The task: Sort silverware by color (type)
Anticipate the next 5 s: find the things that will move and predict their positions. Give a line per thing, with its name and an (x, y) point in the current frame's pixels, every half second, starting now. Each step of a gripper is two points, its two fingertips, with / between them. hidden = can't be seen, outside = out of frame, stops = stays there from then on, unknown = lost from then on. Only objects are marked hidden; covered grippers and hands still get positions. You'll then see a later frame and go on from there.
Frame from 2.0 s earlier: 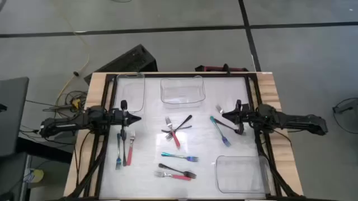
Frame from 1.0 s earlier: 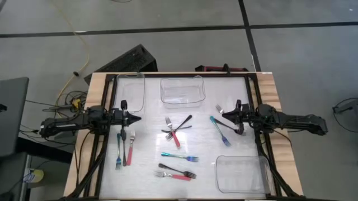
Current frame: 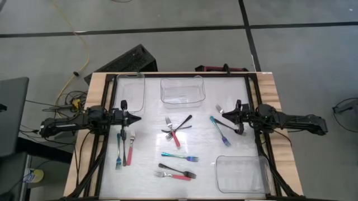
robot's left gripper: (141, 119)/(141, 119) (141, 120)/(141, 120) (141, 118)/(141, 118) (136, 108)/(136, 108) (155, 110)/(155, 110) (161, 107)/(161, 111) (159, 104)/(161, 112) stops
robot's right gripper: (222, 116)/(222, 115) (222, 116)/(222, 115) (222, 115)/(222, 114) (224, 109)/(224, 108) (217, 113)/(217, 112) (218, 109)/(219, 107) (223, 113)/(228, 108) (225, 119)/(230, 114) (230, 118)/(231, 117) (229, 112)/(230, 111) (232, 113)/(236, 111)

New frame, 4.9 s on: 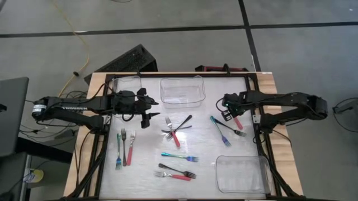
red-handled fork: (232, 115) (232, 116) (231, 116) (230, 113) (239, 154) (243, 168) (242, 171) stops
robot's right gripper: (232, 113)/(235, 112) (229, 116)/(234, 113) (231, 115)/(232, 115) (229, 110)/(230, 110) (233, 157)/(234, 156) (242, 172)/(242, 170) (240, 174)/(240, 171) (242, 177)/(243, 170) (233, 156)/(236, 151) (230, 134)/(235, 129) (230, 130)/(233, 126)

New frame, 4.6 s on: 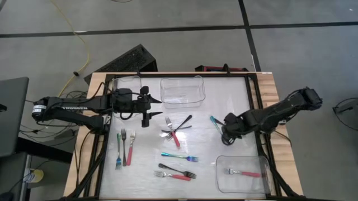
black fork: (230, 128) (230, 128) (230, 128) (219, 123) (203, 119) (187, 119) stops
robot's left gripper: (162, 103)/(163, 112) (162, 103)/(163, 111) (162, 103)/(163, 111) (163, 107)/(164, 113) (174, 110)/(176, 112) (176, 114)/(178, 117) stops
robot's right gripper: (231, 132)/(236, 127) (230, 130)/(233, 126) (233, 129)/(233, 129) (232, 119)/(232, 119) (205, 122)/(206, 122) (195, 121)/(195, 121) (192, 119)/(192, 118) stops

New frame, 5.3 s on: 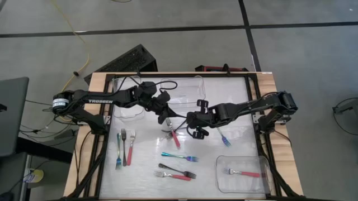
black fork: (187, 118) (185, 107) (183, 90) (183, 95) (182, 101) stops
iridescent blue fork: (220, 132) (220, 132) (220, 132) (220, 132) (220, 132) (220, 132) (220, 132) (220, 132) (220, 132) (216, 134) (204, 139)
robot's left gripper: (177, 115)/(177, 115) (177, 104)/(177, 104) (175, 91)/(175, 91) (176, 93)/(176, 93) (174, 89)/(177, 92) (172, 82)/(175, 87) (171, 108)/(172, 115) (160, 132)/(159, 140) (160, 138)/(159, 146) (161, 128)/(162, 134) (173, 132)/(175, 135)
robot's right gripper: (192, 119)/(192, 119) (196, 119)/(198, 111) (222, 111)/(226, 104) (218, 116)/(222, 109) (216, 117)/(220, 111) (215, 119)/(219, 112) (211, 129)/(215, 123) (216, 134)/(222, 129) (218, 133)/(224, 129) (220, 135)/(220, 135) (205, 138)/(205, 138)

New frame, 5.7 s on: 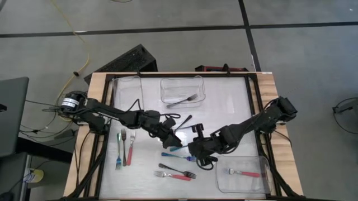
iridescent blue fork: (189, 146) (187, 145) (186, 145) (184, 140) (152, 107) (133, 96) (129, 98) (130, 100) (131, 102) stops
robot's left gripper: (181, 144)/(182, 146) (178, 152)/(179, 154) (178, 153)/(178, 154) (180, 146)/(180, 146) (167, 110)/(167, 110) (131, 100)/(131, 100) (129, 107)/(129, 107) (128, 108)/(131, 108) (132, 98)/(136, 100) (160, 113)/(162, 118) (181, 147)/(180, 154)
robot's right gripper: (191, 144)/(191, 144) (186, 145)/(186, 144) (186, 145)/(186, 145) (189, 146)/(187, 140) (218, 130)/(219, 120) (222, 134)/(223, 126) (217, 138)/(220, 130) (217, 139)/(219, 131) (217, 140)/(219, 132) (214, 137)/(216, 129) (214, 136)/(216, 128)

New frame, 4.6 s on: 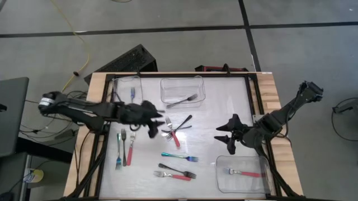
iridescent blue fork: (180, 157) (180, 157) (180, 157) (179, 157) (178, 151) (178, 124) (158, 112) (138, 101) (127, 101) (123, 99) (124, 96)
robot's left gripper: (164, 118)/(166, 124) (183, 151)/(181, 159) (182, 156)/(181, 162) (180, 158)/(179, 163) (181, 156)/(181, 156) (180, 122)/(180, 122) (152, 98)/(152, 98) (131, 93)/(131, 93) (128, 100)/(128, 100) (127, 90)/(127, 90) (126, 93)/(126, 93)

